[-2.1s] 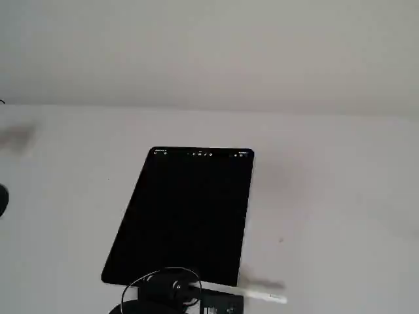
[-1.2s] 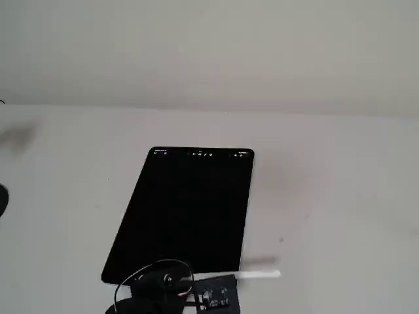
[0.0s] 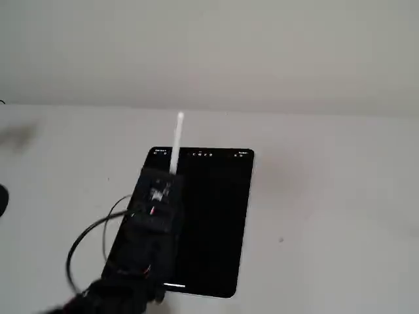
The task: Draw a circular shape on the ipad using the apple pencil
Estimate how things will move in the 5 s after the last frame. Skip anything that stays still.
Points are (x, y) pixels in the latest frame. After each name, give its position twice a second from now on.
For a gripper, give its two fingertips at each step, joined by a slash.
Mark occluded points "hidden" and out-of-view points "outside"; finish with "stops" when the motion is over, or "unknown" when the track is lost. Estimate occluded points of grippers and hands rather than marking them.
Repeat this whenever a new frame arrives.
white apple pencil: (175, 154) (190, 154) (193, 155) (194, 156) (192, 156) (184, 157) (177, 163) (186, 162) (189, 158) (190, 162) (203, 177)
black robot gripper: (167, 181)/(177, 183) (182, 180)/(192, 181) (186, 180)/(196, 181) (187, 181)/(198, 183) (186, 182)/(197, 183) (180, 184)/(190, 184) (174, 191)/(185, 191) (183, 189)/(194, 188) (187, 185)/(197, 184) (183, 185)/(192, 186) (179, 190)/(186, 194)

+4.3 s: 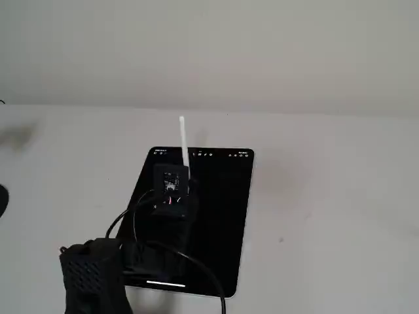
white apple pencil: (185, 156) (198, 171) (210, 186) (223, 201) (224, 229) (226, 256) (227, 273) stops
black robot gripper: (184, 184)/(194, 183) (181, 188)/(188, 191) (177, 192)/(182, 200) (174, 196)/(175, 208) (178, 223)/(179, 235) (182, 250)/(182, 262) (184, 266)/(184, 278) stops

